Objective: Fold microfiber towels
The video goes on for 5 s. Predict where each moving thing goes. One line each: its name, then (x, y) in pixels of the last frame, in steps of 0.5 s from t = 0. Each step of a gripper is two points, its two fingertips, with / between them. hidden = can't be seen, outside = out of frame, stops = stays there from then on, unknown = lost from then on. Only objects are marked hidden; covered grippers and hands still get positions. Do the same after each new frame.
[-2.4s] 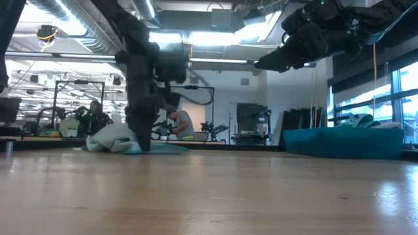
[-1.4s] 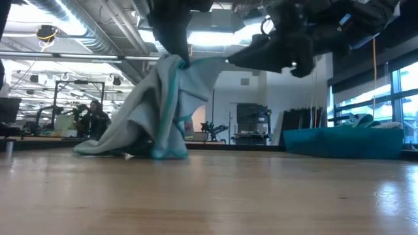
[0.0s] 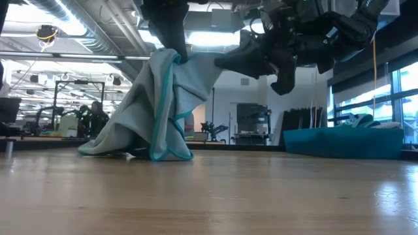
gray microfiber towel with teal trim: (157, 109) (144, 108) (157, 105) (185, 96) (191, 78) (185, 80) (170, 80) (170, 85) (169, 89) stops
robot's left gripper: (184, 63)/(184, 63) (145, 69)/(145, 69) (132, 37)/(132, 37) (148, 63)/(150, 64) (147, 74)/(149, 77) (167, 56)/(168, 58) (146, 80)/(146, 85) (147, 63)/(151, 68) (159, 43)/(168, 46) (163, 50)/(174, 54) (176, 45)/(187, 49)
robot's right gripper: (214, 61)/(213, 60) (207, 32)/(207, 32) (194, 12)/(194, 12) outside outside outside outside outside outside outside outside

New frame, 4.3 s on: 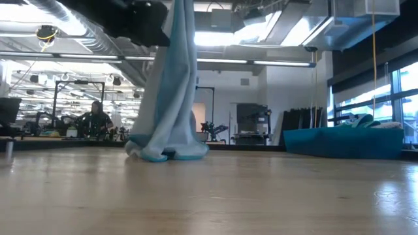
gray microfiber towel with teal trim: (169, 91) (170, 92) (171, 92) (171, 93) (171, 93) (172, 93) (173, 93) (173, 94) (177, 94) (193, 91) (191, 93)
robot's left gripper: (157, 39)/(168, 43) (172, 47)/(183, 51) (176, 49)/(187, 53) (171, 49)/(179, 56) (163, 39)/(173, 45) (191, 62)/(202, 60) (166, 45)/(175, 48) (169, 53)/(171, 52) outside (260, 2)/outside (228, 34)/(239, 40)

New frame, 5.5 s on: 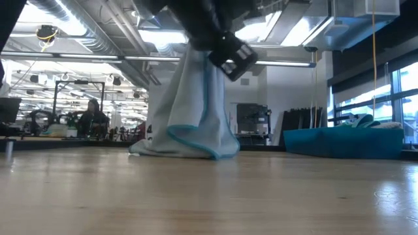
gray microfiber towel with teal trim: (191, 98) (213, 93) (253, 92) (295, 118) (304, 130) (309, 136) (304, 136) (304, 136) (302, 136) stops
robot's left gripper: (219, 48)/(228, 57) (207, 53)/(213, 64) (205, 54)/(210, 65) (203, 55)/(208, 66) (217, 104)/(222, 114) (235, 138)/(233, 147) (241, 136)/(240, 145) (243, 143)/(242, 150) (240, 150)/(239, 158) (231, 135)/(230, 145) (231, 134)/(229, 143)
robot's right gripper: outside outside outside (319, 33)/(319, 34) (316, 80)/(315, 81) (331, 103)/(330, 103) (316, 96)/(315, 96) stops

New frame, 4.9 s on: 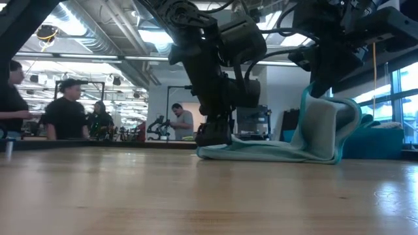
gray microfiber towel with teal trim: (300, 136) (299, 136) (299, 136) (299, 136) (291, 133) (260, 117) (225, 91) (213, 77) (212, 69) (211, 62) (211, 55)
robot's left gripper: (231, 134)/(229, 143) (232, 127)/(232, 137) (231, 126)/(231, 136) (232, 133)/(231, 135) (222, 123)/(222, 123) (192, 79)/(192, 79) (172, 25)/(172, 25) (157, 5)/(157, 5) outside outside outside
robot's right gripper: (314, 95)/(313, 95) (314, 95)/(313, 95) (314, 95)/(313, 95) (314, 95)/(313, 95) (314, 95)/(313, 95) (289, 77)/(289, 77) (261, 16)/(261, 15) outside outside outside outside

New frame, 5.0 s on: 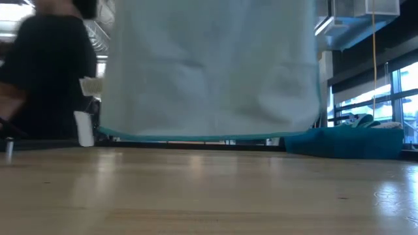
gray microfiber towel with teal trim: (211, 55) (259, 49) (276, 48) (246, 54) (216, 61) (209, 124) hidden (315, 113) (342, 106) (362, 102) (360, 104)
robot's left gripper: outside outside outside (143, 4)/(143, 4) outside outside outside outside outside outside outside

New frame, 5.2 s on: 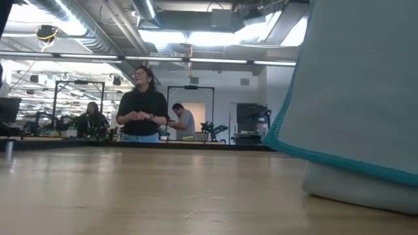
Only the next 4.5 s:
gray microfiber towel with teal trim: (359, 104) (349, 101) (344, 101) (345, 101) (344, 100) (355, 93) (321, 98) (256, 122) (210, 132) (198, 126)
robot's left gripper: outside outside outside (308, 50)/outside outside outside outside (137, 42)/(137, 42) (122, 91)/(122, 91) (138, 80)/(138, 80)
robot's right gripper: outside outside outside outside outside outside outside (273, 19)/(273, 19) (250, 73)/(250, 73) (271, 98)/(271, 98)

